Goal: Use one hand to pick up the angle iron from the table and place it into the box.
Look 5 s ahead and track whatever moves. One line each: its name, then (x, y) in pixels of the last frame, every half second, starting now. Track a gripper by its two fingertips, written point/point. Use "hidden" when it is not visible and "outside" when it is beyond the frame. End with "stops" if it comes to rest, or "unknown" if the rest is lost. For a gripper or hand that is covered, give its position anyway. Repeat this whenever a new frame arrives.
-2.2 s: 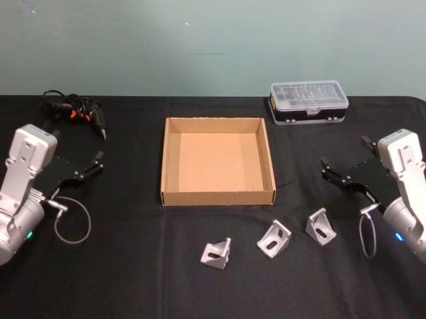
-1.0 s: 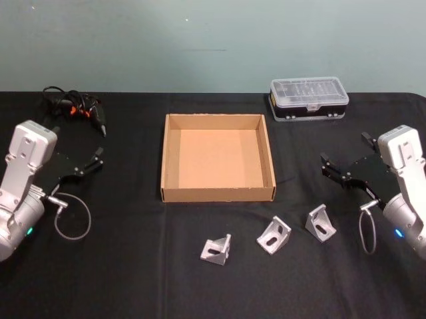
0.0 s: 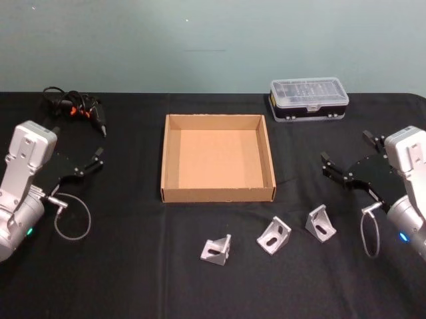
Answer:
silver angle bracket: (321, 225) (321, 225) (321, 225) (321, 225) (321, 225) (321, 225) (322, 223) (324, 221) (315, 198) (286, 157) (261, 138)
robot's right gripper: (326, 157)/(365, 136) (330, 181)/(370, 160) (322, 220)/(360, 196) (312, 227)/(347, 203) (304, 221)/(338, 200) (300, 221)/(335, 199) (304, 218)/(330, 202) (309, 215)/(325, 204) (302, 198)/(319, 187) (273, 145)/(288, 132) (236, 130)/(250, 118)

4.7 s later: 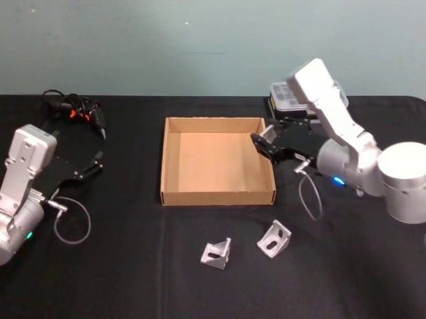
silver angle bracket: (271, 140) (254, 136) (238, 133) (225, 132) (215, 138) (210, 140) stops
robot's right gripper: (257, 135)/(272, 122) (223, 127)/(236, 115) (213, 129)/(226, 118) (215, 131)/(228, 120) (210, 135)/(232, 116) (208, 137)/(235, 114) (217, 137)/(247, 113) (257, 186)/(288, 158) (274, 238)/(304, 210) (269, 239)/(299, 214) (266, 235)/(296, 211)

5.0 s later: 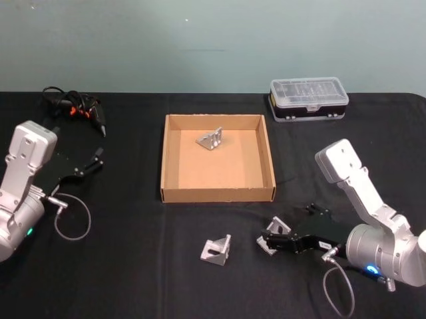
silver angle bracket: (274, 237) (274, 238) (274, 239) (274, 237) (272, 214) (265, 165) (253, 154) (244, 149) (243, 152) stops
robot's right gripper: (266, 235)/(296, 211) (268, 234)/(295, 212) (275, 228)/(288, 218) (282, 225)/(285, 223) (282, 202)/(284, 200) (272, 147)/(275, 145) (258, 138)/(261, 136) (248, 139)/(250, 137) (245, 140)/(251, 136) (238, 145)/(256, 130) (232, 149)/(260, 126)

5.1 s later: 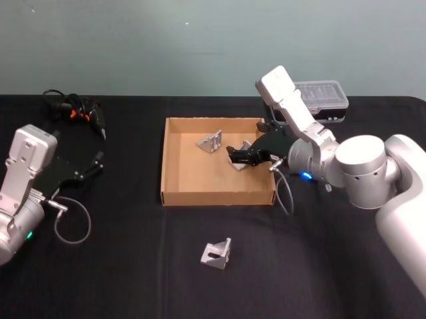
silver angle bracket: (217, 252) (217, 252) (217, 252) (217, 252) (217, 252) (217, 252) (217, 252) (217, 249) (219, 235) (220, 219) (219, 197)
robot's right gripper: (231, 148)/(259, 125) (227, 152)/(256, 125) (220, 201)/(246, 166) (212, 245)/(236, 208) (209, 257)/(234, 221) (208, 260)/(233, 225) (207, 259)/(232, 225) (211, 252)/(227, 230) (214, 249)/(225, 233) (216, 210)/(228, 195) (217, 161)/(229, 149)

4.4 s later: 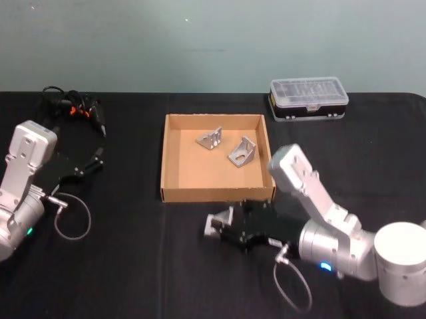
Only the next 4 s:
silver angle bracket: (220, 224) (219, 201) (218, 179) (218, 161) (217, 163) stops
robot's right gripper: (216, 224)/(228, 209) (216, 165)/(229, 152) (214, 156)/(226, 145) (213, 158)/(225, 147) (210, 157)/(222, 146) (207, 160)/(224, 144) (204, 164)/(230, 140) (209, 149)/(239, 126) (227, 150)/(263, 127)

